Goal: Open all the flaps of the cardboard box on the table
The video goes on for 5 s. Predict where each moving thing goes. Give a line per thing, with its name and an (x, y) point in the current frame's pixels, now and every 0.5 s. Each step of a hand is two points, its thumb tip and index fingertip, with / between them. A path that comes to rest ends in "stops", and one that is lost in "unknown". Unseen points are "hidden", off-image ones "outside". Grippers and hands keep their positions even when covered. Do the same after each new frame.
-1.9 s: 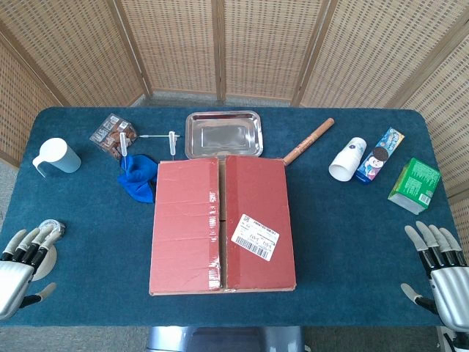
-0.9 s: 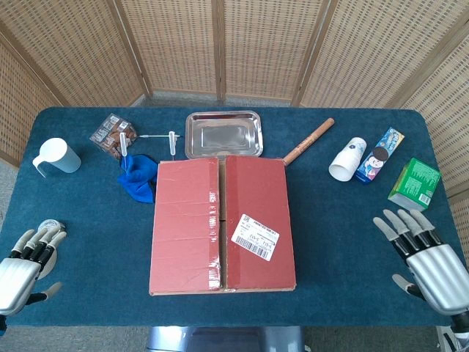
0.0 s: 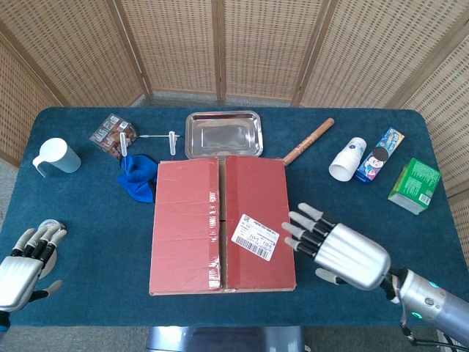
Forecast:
right robot hand: (317, 271)/(286, 240) (286, 279)/(252, 254) (258, 278)/(222, 255) (232, 282)/(196, 267) (227, 274)/(199, 261) (234, 275)/(204, 257) (233, 276)/(206, 262) (236, 275)/(210, 259) (239, 277)/(212, 262) (236, 278)/(210, 266) (234, 276)/(206, 263)

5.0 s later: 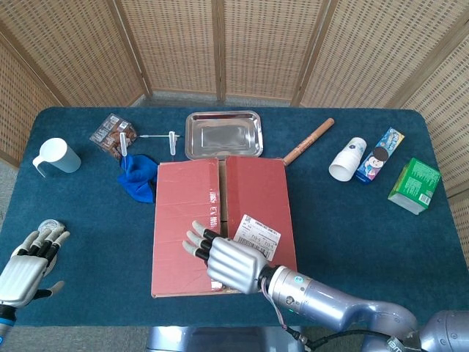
right robot hand: (234, 276)/(206, 263) (234, 275)/(201, 269) (240, 272)/(207, 267) (242, 268)/(210, 263) (243, 264)/(202, 262) (243, 265)/(200, 271) (245, 264)/(202, 269) (249, 264)/(211, 268) (251, 262)/(214, 264) (256, 249)/(217, 263) (254, 246)/(224, 252)

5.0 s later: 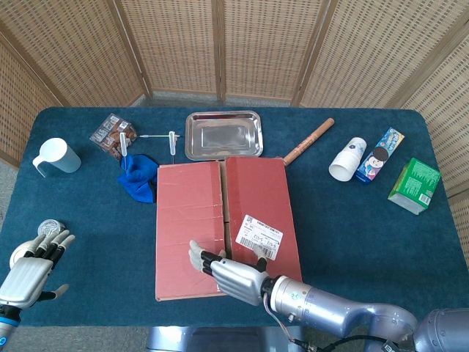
red cardboard box: (226, 229) (226, 229) (227, 228) (228, 228) (231, 229) (236, 229) (243, 227) stops
left robot hand: (67, 286)/(74, 237) (68, 286)/(75, 237) (69, 287)/(77, 238) (70, 288)/(79, 239) (71, 289)/(79, 240) stops
right robot hand: (254, 246)/(224, 252) (260, 235)/(237, 242) (275, 228)/(248, 231) (284, 211)/(260, 213) (292, 210)/(277, 202) (305, 206)/(295, 190) (331, 196)/(313, 172) (344, 185)/(298, 153) (348, 176)/(286, 144) (360, 175)/(294, 139) (380, 175)/(315, 136)

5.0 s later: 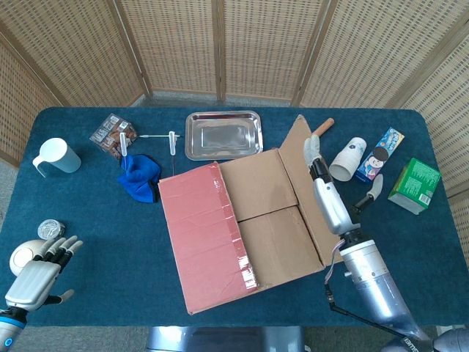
left robot hand: (73, 291)/(82, 242) (73, 291)/(82, 242) (73, 290)/(81, 241) (73, 291)/(81, 241) (74, 291)/(82, 242) (74, 290)/(82, 241) (75, 285)/(82, 236) (78, 272)/(85, 222) (94, 249)/(106, 200) (140, 223)/(160, 183) (201, 205)/(225, 176)
right robot hand: (380, 175)/(315, 136) (386, 172)/(321, 133) (392, 173)/(336, 131) (411, 171)/(366, 120) (432, 162)/(402, 102) (434, 165)/(421, 100) (415, 192)/(426, 125) (398, 233)/(428, 172) (413, 263)/(439, 204) (429, 272)/(450, 212) (432, 273)/(454, 212)

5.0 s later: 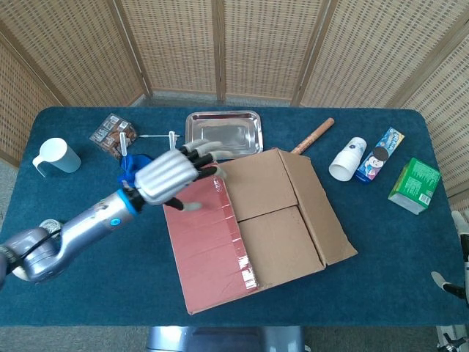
left robot hand: (201, 205)/(225, 176) (251, 217)/(272, 198) (260, 228)/(273, 212) (261, 237)/(270, 224) (253, 241)/(260, 226) (255, 240)/(259, 226) (256, 236)/(258, 223) (255, 231)/(251, 222) (248, 227)/(240, 222) (232, 227)/(222, 222) (208, 223)/(196, 221)

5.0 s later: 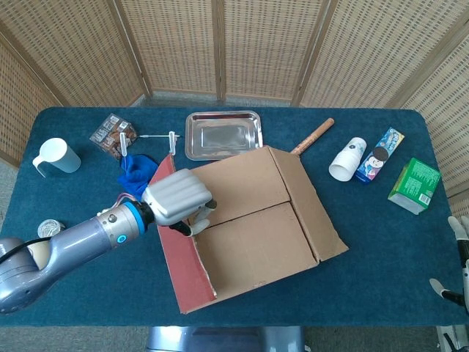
left robot hand: (208, 223)/(196, 221) (188, 230)/(175, 224) (166, 252)/(155, 237) (145, 271)/(136, 251) (136, 279)/(127, 260) (155, 267)/(174, 222) (189, 258)/(215, 219) (210, 247)/(247, 215) (218, 236)/(261, 206) (222, 230)/(264, 205) (222, 225)/(262, 203)
right robot hand: (431, 280)/(450, 217) (430, 280)/(449, 218) (429, 281)/(446, 219) (427, 283)/(443, 220) (427, 284)/(442, 221) (426, 285)/(441, 222) (426, 286)/(440, 223) stops

